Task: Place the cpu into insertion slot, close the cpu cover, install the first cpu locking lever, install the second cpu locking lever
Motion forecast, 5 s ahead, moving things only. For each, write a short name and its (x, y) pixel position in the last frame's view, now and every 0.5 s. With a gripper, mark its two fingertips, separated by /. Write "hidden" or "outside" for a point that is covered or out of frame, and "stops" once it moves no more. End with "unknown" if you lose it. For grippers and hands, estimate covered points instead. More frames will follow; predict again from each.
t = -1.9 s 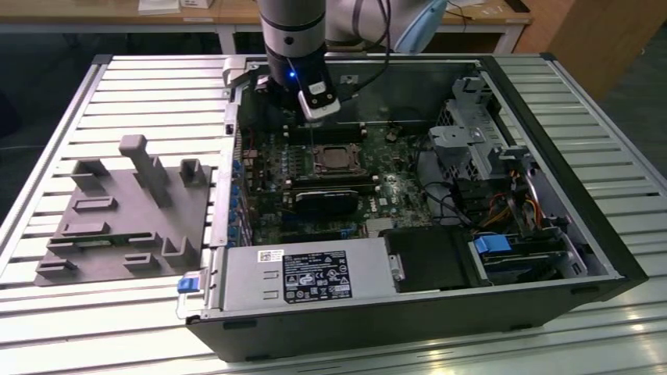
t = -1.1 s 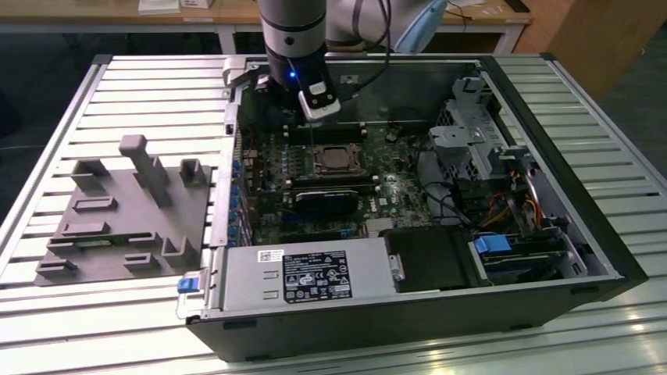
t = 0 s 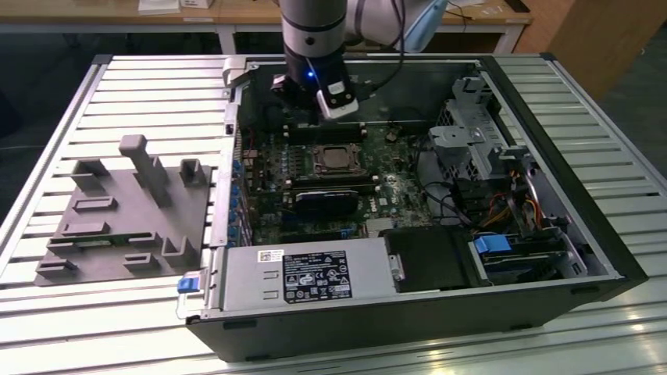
metal cpu locking lever: (318, 131) (322, 133) (326, 135) (331, 137) stops
gripper: (316, 120)/(316, 120) (323, 120)/(322, 120) (324, 120)/(323, 120) (326, 121)/(326, 121) (330, 122)/(330, 122) (335, 122)/(334, 122) (336, 123)/(336, 123) (338, 126)/(337, 126) (338, 129)/(338, 129) stops

